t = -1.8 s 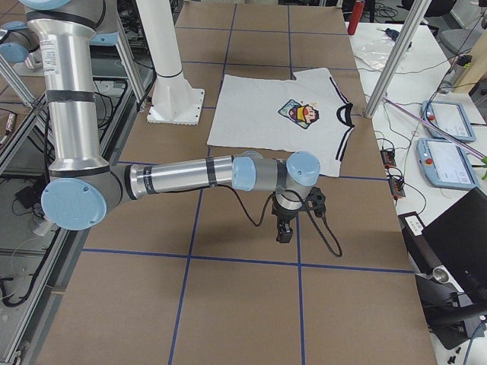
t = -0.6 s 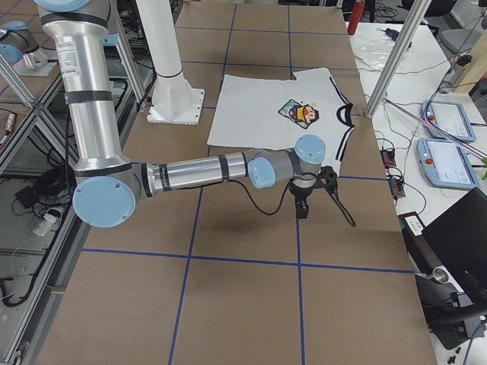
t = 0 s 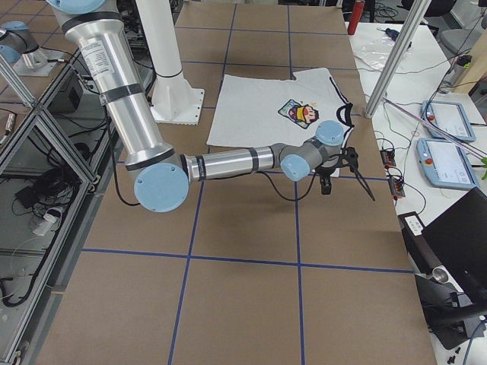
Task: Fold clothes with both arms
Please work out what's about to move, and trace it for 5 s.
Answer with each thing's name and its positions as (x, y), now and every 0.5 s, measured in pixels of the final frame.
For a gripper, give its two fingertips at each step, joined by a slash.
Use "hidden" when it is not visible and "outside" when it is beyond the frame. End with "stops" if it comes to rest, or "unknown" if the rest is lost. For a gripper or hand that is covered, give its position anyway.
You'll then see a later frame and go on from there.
robot's right gripper: (326, 168)/(330, 187) (338, 160)/(340, 178) (337, 163)/(339, 178) (339, 168)/(339, 179) (340, 169)/(339, 178) (339, 172)/(339, 179) (339, 173)/(339, 173) (332, 140)/(332, 140) (333, 127)/(333, 127) (336, 130)/(336, 130) (338, 120)/(336, 128)

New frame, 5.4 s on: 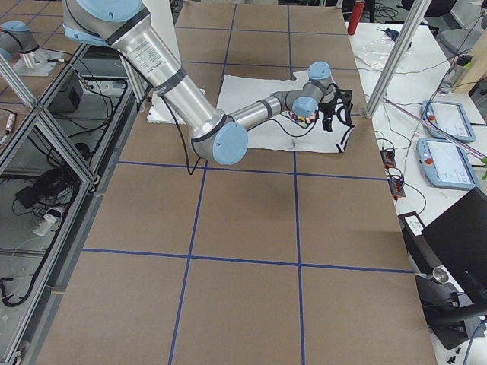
robot's left gripper: outside/(280, 0) (300, 20)/(298, 25) (313, 38)/(311, 43) (324, 56)/(323, 61) (325, 65)/(325, 68) (325, 68)/(325, 70) (324, 69)/(324, 70) (328, 70)/(328, 70) (327, 79)/(327, 79) (326, 88)/(326, 88) (328, 91)/(328, 91)
robot's right gripper: (333, 115)/(330, 131) (313, 122)/(310, 140) (301, 125)/(297, 143) (300, 126)/(296, 145) (303, 128)/(299, 147) (303, 130)/(299, 149) stops

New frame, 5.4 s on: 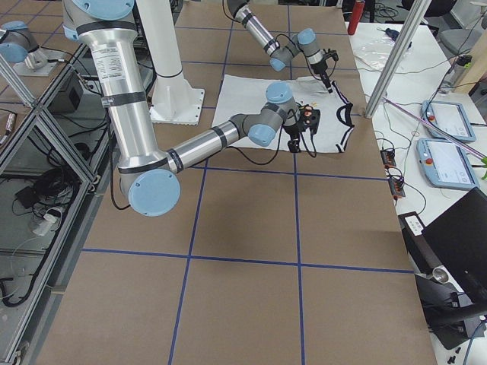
robot's left gripper: (329, 90)/(331, 93) (321, 86)/(323, 89) (297, 71)/(297, 72) (277, 57)/(277, 57) (270, 51)/(271, 50) stops
robot's right gripper: (303, 132)/(299, 151) (302, 122)/(295, 141) (272, 112)/(262, 128) (237, 117)/(225, 129) (216, 127)/(204, 138) (213, 133)/(201, 143) (214, 136)/(203, 145) (215, 138)/(204, 146) (214, 139)/(205, 146) (213, 141)/(206, 146) (210, 140)/(210, 141)

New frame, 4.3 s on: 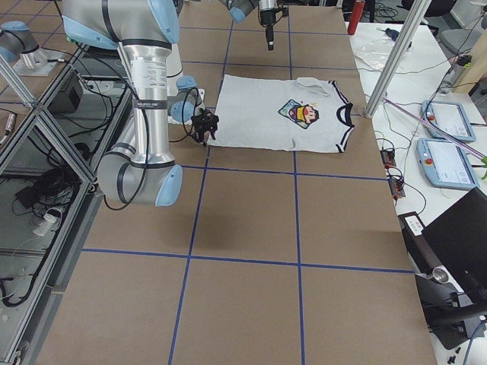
robot's left gripper: (270, 51)/(271, 51) (270, 51)/(271, 51) (266, 50)/(268, 51) (248, 59)/(253, 61) (234, 68)/(238, 72) (228, 69)/(231, 75) (227, 72)/(231, 78) (226, 74)/(228, 78) (225, 75)/(226, 78) (225, 76)/(225, 76) (215, 71)/(215, 71)
robot's right gripper: (214, 140)/(205, 146) (211, 142)/(209, 143) (211, 137)/(211, 137) (215, 134)/(215, 135) (215, 133)/(215, 134) (216, 134)/(215, 135) (216, 134)/(215, 134) (216, 134)/(215, 134) (216, 134)/(215, 134) (216, 134)/(215, 134) (208, 135)/(208, 135)

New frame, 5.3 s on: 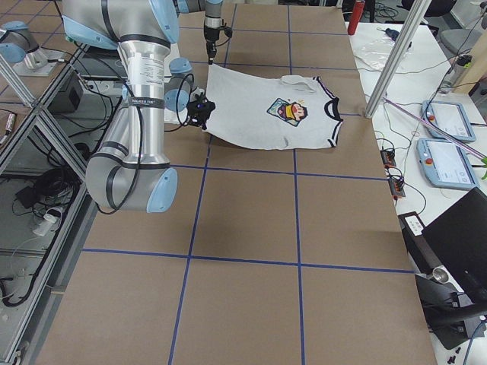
white cartoon-print T-shirt: (269, 110) (277, 111) (285, 112) (291, 111) (297, 111) (302, 110) stops
robot's left gripper: (210, 66)/(211, 66) (230, 60)/(230, 60) (266, 60)/(266, 60) (287, 64)/(287, 64) (304, 66)/(304, 66) (309, 71)/(309, 71) (316, 64)/(317, 66) (320, 58)/(321, 61) (317, 60)/(318, 62) stops
robot's right gripper: (205, 130)/(205, 130) (225, 122)/(225, 123) (266, 124)/(265, 124) (301, 127)/(301, 127) (318, 131)/(318, 131) (323, 138)/(323, 139) (329, 138)/(327, 141) (328, 133)/(324, 139) (301, 132)/(295, 140) (284, 134)/(276, 143) (277, 137)/(268, 145)

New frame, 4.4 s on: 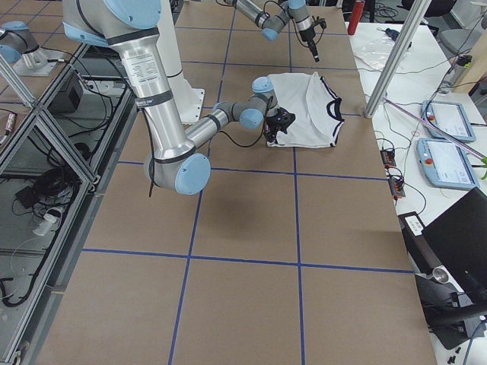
white cartoon-print T-shirt: (302, 110) (302, 110) (302, 110) (302, 110) (291, 115) (279, 120) (264, 123) (248, 126) (232, 128) (227, 129) (227, 129)
robot's left gripper: (316, 59)/(317, 62) (315, 59)/(317, 62) (315, 59)/(317, 62) (316, 59)/(317, 62) (316, 58)/(317, 61) (307, 55)/(308, 56) (285, 50)/(288, 51) (266, 60)/(271, 62) (248, 74)/(254, 78) (236, 83)/(242, 88) (235, 87)/(239, 91)
robot's right gripper: (286, 134)/(277, 143) (277, 137)/(269, 145) (275, 140)/(269, 146) (271, 145)/(271, 145) (260, 140)/(260, 140) (227, 132)/(227, 132) (189, 130)/(189, 130) (168, 127)/(167, 128) (209, 116)/(198, 125) (243, 114)/(229, 126) (246, 117)/(232, 129)

